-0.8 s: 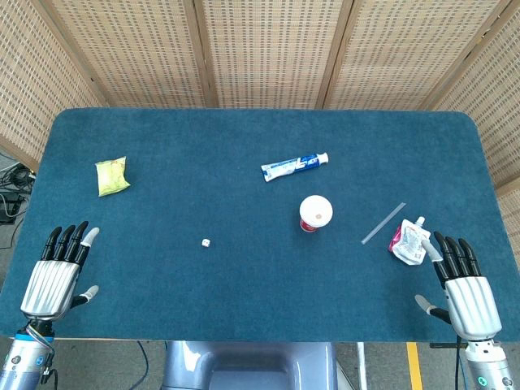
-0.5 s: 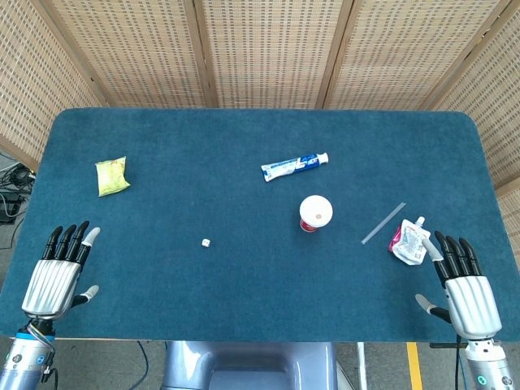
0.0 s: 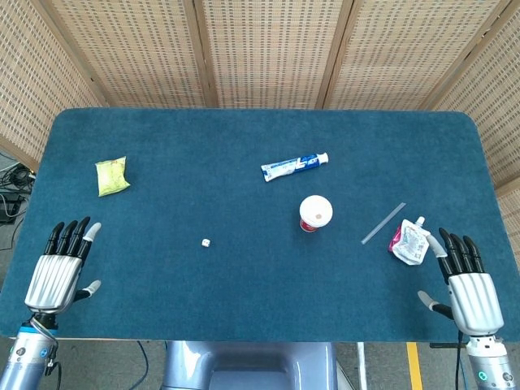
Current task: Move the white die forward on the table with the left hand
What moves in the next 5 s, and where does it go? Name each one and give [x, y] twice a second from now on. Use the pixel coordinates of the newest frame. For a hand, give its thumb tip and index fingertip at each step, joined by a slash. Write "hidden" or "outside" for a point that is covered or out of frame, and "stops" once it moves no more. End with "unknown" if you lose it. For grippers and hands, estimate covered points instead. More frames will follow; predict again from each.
small white die: [206, 243] [206, 243] [206, 243] [206, 243] [206, 243] [206, 243] [206, 245] [205, 231] [218, 211] [228, 195] [228, 193]
left robot hand: [99, 282]/[99, 224] [137, 262]/[144, 221] [175, 245]/[188, 219] [193, 245]/[202, 230] [197, 249]/[206, 236] [200, 249]/[207, 237] [203, 248]/[208, 240] [201, 234]/[206, 226] [200, 226]/[211, 200] [194, 223]/[209, 180] [163, 244]/[174, 189]
right robot hand: [419, 292]/[428, 236] [424, 289]/[435, 233] [430, 285]/[443, 229] [435, 284]/[453, 227] stops

